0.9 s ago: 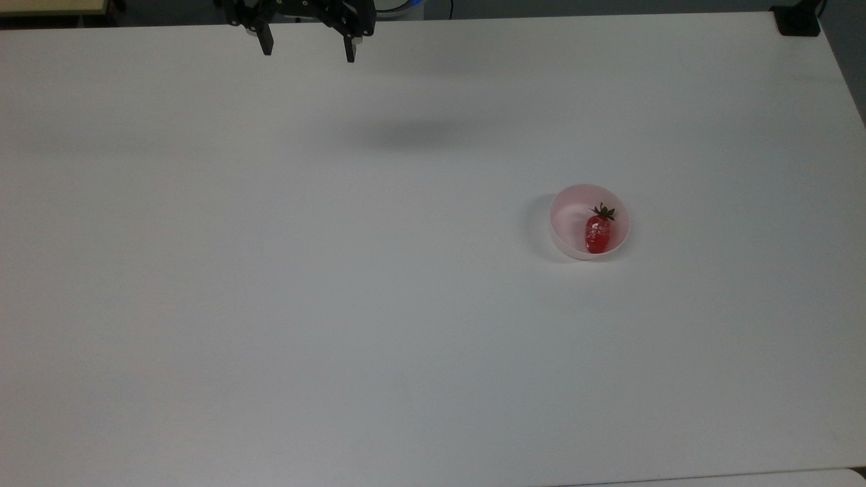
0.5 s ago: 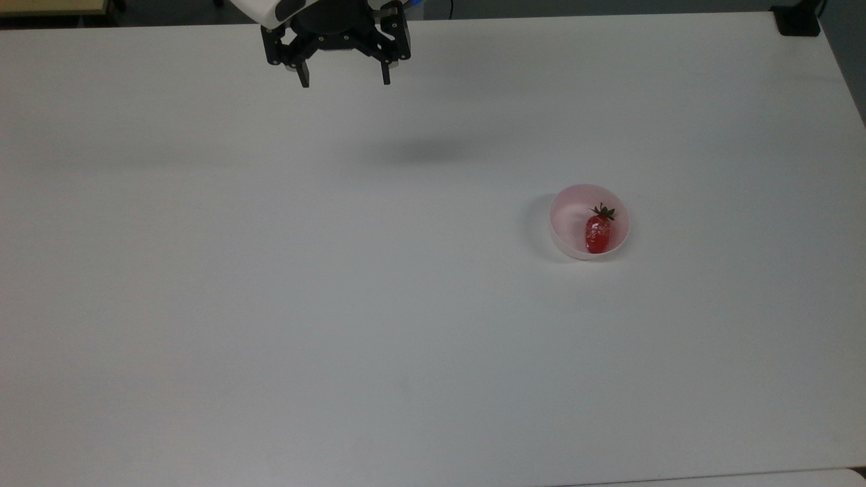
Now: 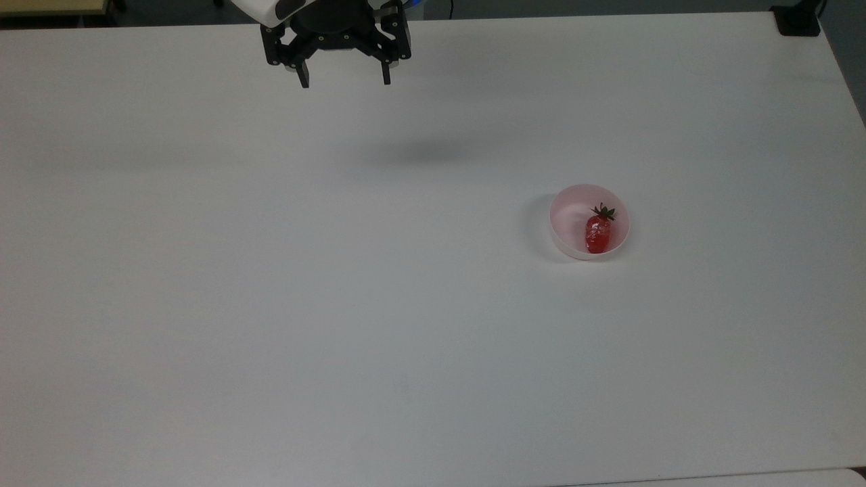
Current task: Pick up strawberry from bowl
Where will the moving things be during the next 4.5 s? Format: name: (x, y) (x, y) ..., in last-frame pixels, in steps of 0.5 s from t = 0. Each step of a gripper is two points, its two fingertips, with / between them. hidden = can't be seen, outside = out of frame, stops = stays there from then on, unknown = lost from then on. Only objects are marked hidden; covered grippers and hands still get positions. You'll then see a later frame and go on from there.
red strawberry: (599, 230) (599, 230) (599, 230) (599, 230) (599, 230) (597, 230) (591, 232) (596, 233) (520, 237) (402, 250)
gripper: (310, 82)/(384, 80) (316, 84)/(389, 82) (379, 91)/(451, 82) (532, 150)/(597, 152) (570, 191)/(627, 199) (567, 220)/(618, 227) (571, 227)/(605, 231) (576, 229)/(601, 232) (555, 213)/(585, 216) (355, 242)/(382, 247)

